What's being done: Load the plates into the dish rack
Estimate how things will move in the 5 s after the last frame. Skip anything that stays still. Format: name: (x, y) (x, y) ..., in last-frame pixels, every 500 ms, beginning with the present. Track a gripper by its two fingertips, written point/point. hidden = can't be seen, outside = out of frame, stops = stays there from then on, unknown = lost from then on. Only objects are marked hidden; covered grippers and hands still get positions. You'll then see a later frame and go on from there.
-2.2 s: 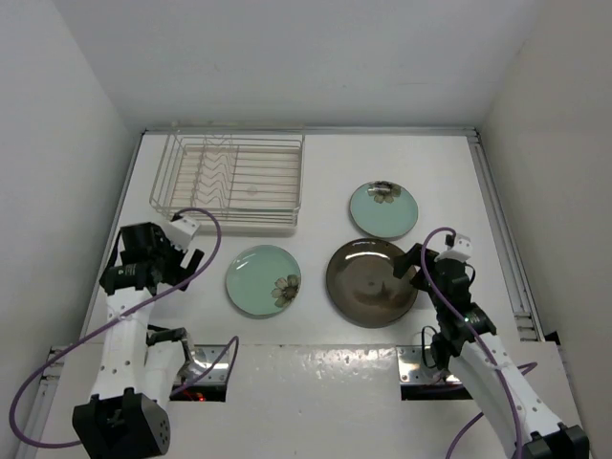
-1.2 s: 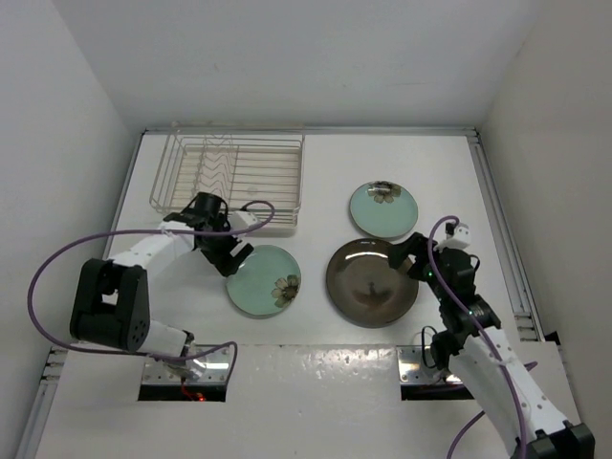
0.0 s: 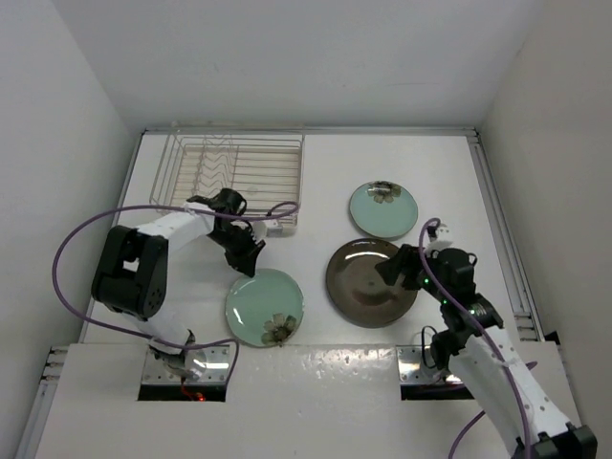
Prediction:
green plate with flower: (265, 307) (271, 294) (268, 299) (269, 297) (261, 262) (244, 200) (199, 150) (200, 141) (205, 150) (206, 148) (205, 144)
robot's left gripper: (254, 273)/(254, 273) (263, 258)/(263, 258) (262, 262)/(262, 262) (259, 274)/(260, 287) (260, 246)/(260, 249) (235, 184)/(236, 189) (175, 139)/(177, 144) (182, 125)/(183, 130) (188, 138)/(189, 142) (191, 138)/(192, 141) (183, 136)/(184, 140)
robot's right gripper: (376, 265)/(395, 266) (314, 281)/(328, 270) (289, 278)/(289, 277) (293, 280)/(294, 280) (291, 271)/(301, 247) (319, 239)/(337, 202) (323, 240)/(341, 205) (325, 230)/(343, 200) (317, 222)/(335, 192) (314, 220)/(332, 190) (307, 214)/(324, 185)

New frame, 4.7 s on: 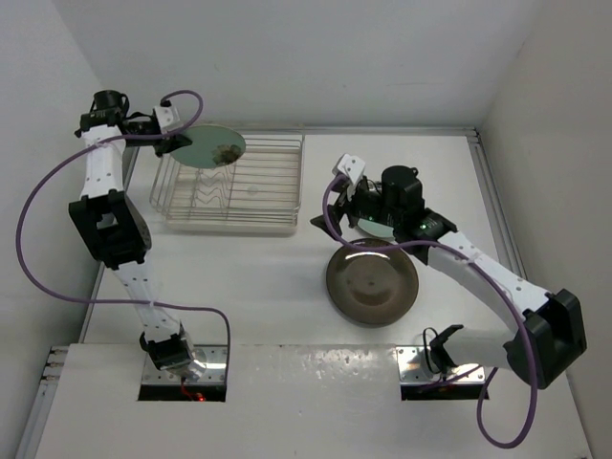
green plate with flower: (207, 146) (204, 143) (201, 135) (195, 126) (192, 130) (202, 151) (203, 163) (204, 166) stops
robot's left gripper: (188, 137)/(190, 141) (183, 136)/(184, 139) (181, 125)/(183, 129) (176, 116)/(178, 120) (173, 117)/(174, 121) (188, 136)/(188, 141) (189, 148)/(189, 153) (188, 144)/(188, 149) (192, 153)/(191, 157) (194, 154)/(194, 161) (188, 128)/(194, 150)
robot's right gripper: (312, 218)/(330, 189) (303, 211)/(321, 182) (296, 208)/(313, 180) (295, 212)/(311, 184) (296, 215)/(311, 186) (307, 232)/(322, 201) (308, 236)/(323, 205) (306, 238)/(321, 207) (302, 233)/(317, 203) (301, 235)/(315, 205) (303, 224)/(322, 200)

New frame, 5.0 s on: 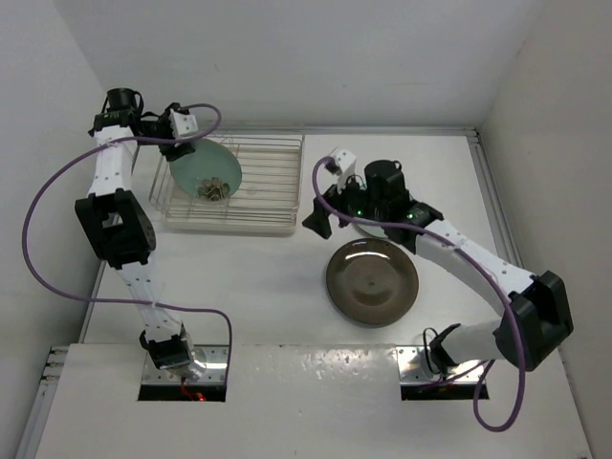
green plate with flower: (383, 209) (383, 209) (383, 209) (378, 204) (379, 155) (327, 124) (238, 110) (211, 155) (205, 158) (204, 155) (203, 165)
robot's left gripper: (188, 126)/(194, 149) (152, 81)/(177, 109) (135, 118)/(164, 141) (125, 166)/(154, 182) (130, 182)/(158, 196) (123, 188)/(152, 200) (120, 203)/(149, 213) (126, 186)/(150, 198) (140, 147)/(159, 172) (140, 133)/(159, 161) (137, 139)/(155, 165)
robot's right gripper: (305, 219)/(326, 197) (393, 178)/(420, 190) (405, 202)/(419, 212) (407, 210)/(407, 210) (411, 147)/(411, 147) (363, 103)/(363, 103) (245, 75)/(245, 75) (210, 134)/(210, 134) (200, 126)/(200, 126) (201, 126)/(201, 126) (201, 137)/(201, 137)

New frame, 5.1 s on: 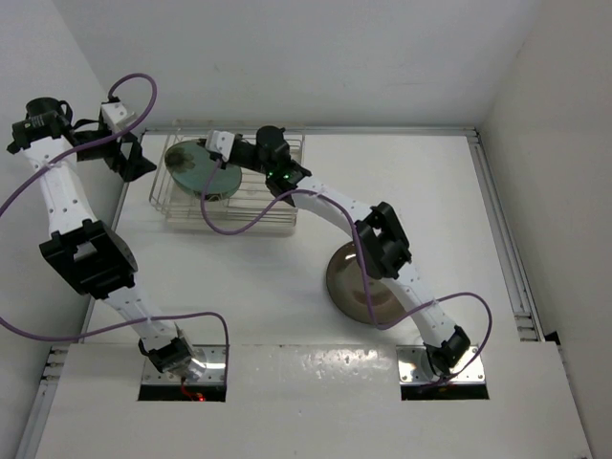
large dark brown plate: (372, 282) (372, 282) (372, 282) (372, 282) (371, 282) (363, 276) (376, 257) (394, 227) (382, 205) (365, 213) (339, 234)
robot's left gripper: (137, 140)/(155, 166) (139, 142)/(157, 168) (135, 144)/(153, 168) (103, 131)/(131, 157) (131, 157)/(155, 177) (132, 161)/(156, 185) (133, 162)/(157, 185) (131, 160)/(156, 184) (130, 161)/(155, 183) (204, 164)/(216, 190) (324, 152)/(320, 189)
robot's right gripper: (201, 139)/(201, 139) (204, 149)/(205, 147) (207, 153)/(224, 121) (380, 173)/(413, 173) (401, 279)/(422, 293) (399, 284)/(399, 284) (407, 259)/(407, 259) (431, 212)/(431, 212) (414, 162)/(414, 162) (386, 180)/(386, 180) (358, 197)/(358, 197)

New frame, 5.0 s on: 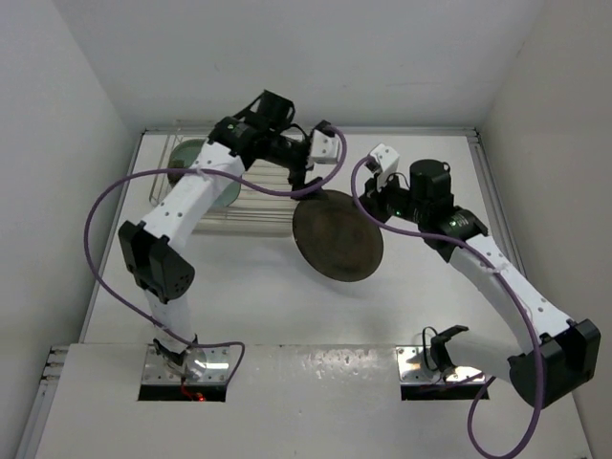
large dark brown plate: (338, 235) (330, 235) (327, 232) (266, 185) (199, 144) (193, 157) (195, 162) (197, 169) (200, 167) (203, 163) (201, 174)
robot's left gripper: (333, 160)/(327, 196) (340, 192)/(333, 217) (332, 206)/(331, 207) (297, 164)/(296, 166) (185, 120)/(185, 122) (183, 134)/(184, 135) (185, 137)/(185, 139) (184, 147)/(184, 148) (188, 145)/(188, 146) (189, 138)/(189, 140) (191, 153)/(191, 155)
robot's right gripper: (354, 200)/(354, 200) (344, 199)/(344, 199) (341, 200)/(341, 200) (354, 194)/(383, 159) (346, 199)/(373, 167) (339, 199)/(365, 170) (320, 201)/(344, 172) (314, 201)/(338, 171) (311, 203)/(334, 171) (305, 201)/(328, 168) (304, 200)/(326, 167)

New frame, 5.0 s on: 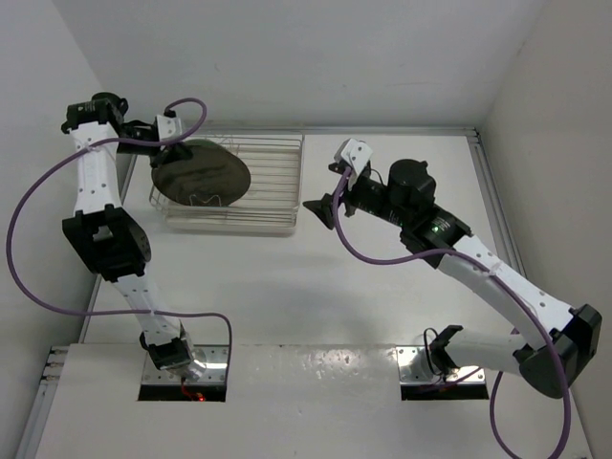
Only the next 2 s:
robot's left gripper: (191, 153)/(191, 154) (187, 142)/(190, 155) (175, 115)/(187, 148) (61, 88)/(106, 106) (89, 254)/(125, 249)
robot's right gripper: (304, 200)/(327, 167) (297, 202)/(319, 170) (297, 200)/(320, 170) (359, 192)/(391, 190) (398, 233)/(432, 240)

